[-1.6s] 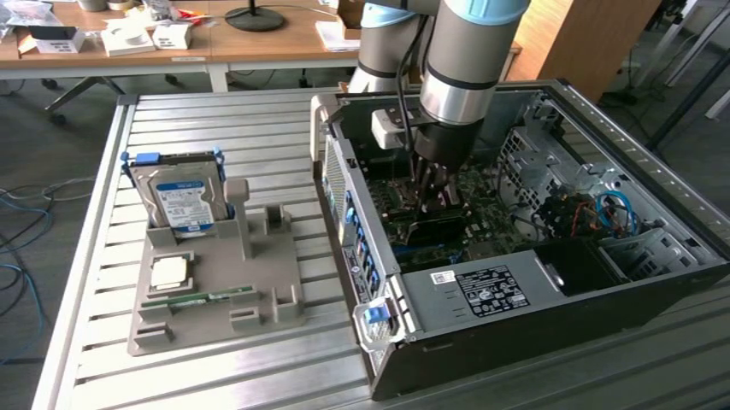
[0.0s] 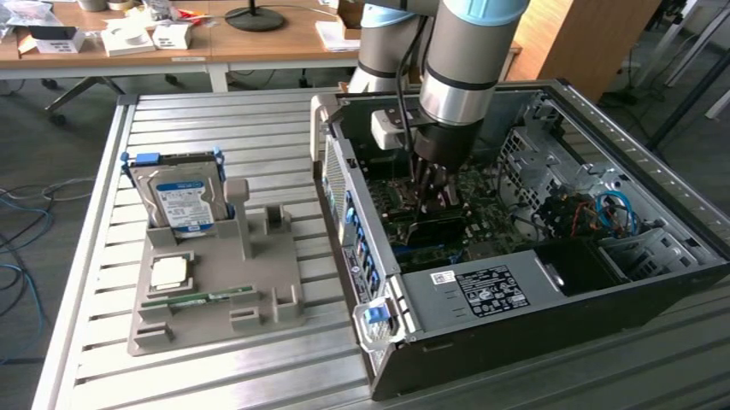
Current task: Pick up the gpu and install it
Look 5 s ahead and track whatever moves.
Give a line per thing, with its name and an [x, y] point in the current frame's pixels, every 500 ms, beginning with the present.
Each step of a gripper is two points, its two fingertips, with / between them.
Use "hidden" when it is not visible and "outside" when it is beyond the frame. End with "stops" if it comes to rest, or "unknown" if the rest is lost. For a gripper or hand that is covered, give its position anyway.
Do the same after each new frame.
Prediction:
gripper: [421, 217]/[422, 217] [422, 216]/[422, 217] [423, 212]/[423, 213] [424, 208]/[424, 208] [426, 202]/[426, 202] [428, 196]/[428, 196] [430, 190]/[430, 191] [432, 183]/[432, 183] [435, 175]/[435, 175] [438, 166]/[438, 167] [439, 161]/[439, 161]

